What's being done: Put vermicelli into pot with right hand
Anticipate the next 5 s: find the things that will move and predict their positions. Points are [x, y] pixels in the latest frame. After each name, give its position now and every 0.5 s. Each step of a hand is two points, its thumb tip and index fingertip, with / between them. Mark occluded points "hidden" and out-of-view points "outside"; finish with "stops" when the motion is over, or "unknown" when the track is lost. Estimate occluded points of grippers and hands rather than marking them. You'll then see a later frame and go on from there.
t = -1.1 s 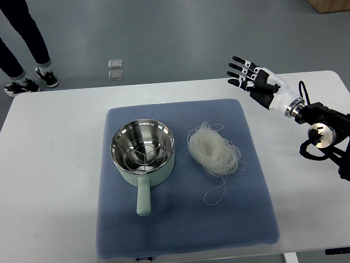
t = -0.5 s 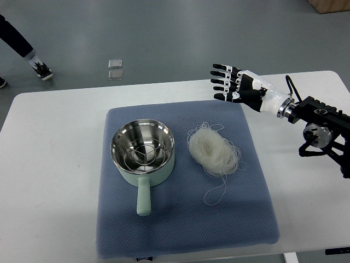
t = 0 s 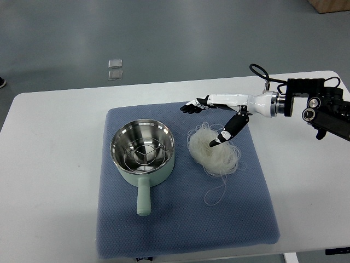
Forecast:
white vermicelli bundle: [213, 151] [213, 152] [214, 152] [215, 154] [218, 156] [221, 151] [213, 121] [174, 116] [150, 133] [148, 145] [149, 147]
black and white robot hand: [211, 145]/[183, 111] [217, 153]/[185, 127] [224, 162]/[187, 143] [222, 163]/[192, 150] [217, 158]/[198, 152] [217, 146]/[201, 142] [208, 114]/[193, 107] [168, 109]/[152, 101] [144, 125]/[126, 119] [143, 137]/[126, 131] [149, 136]/[130, 126]

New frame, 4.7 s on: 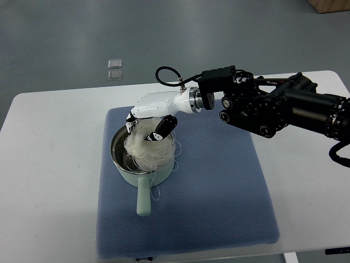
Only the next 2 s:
black and white robot hand: [146, 139]/[129, 131] [151, 134]/[131, 123] [168, 114]/[150, 95] [201, 90]/[193, 66] [220, 88]/[219, 71]

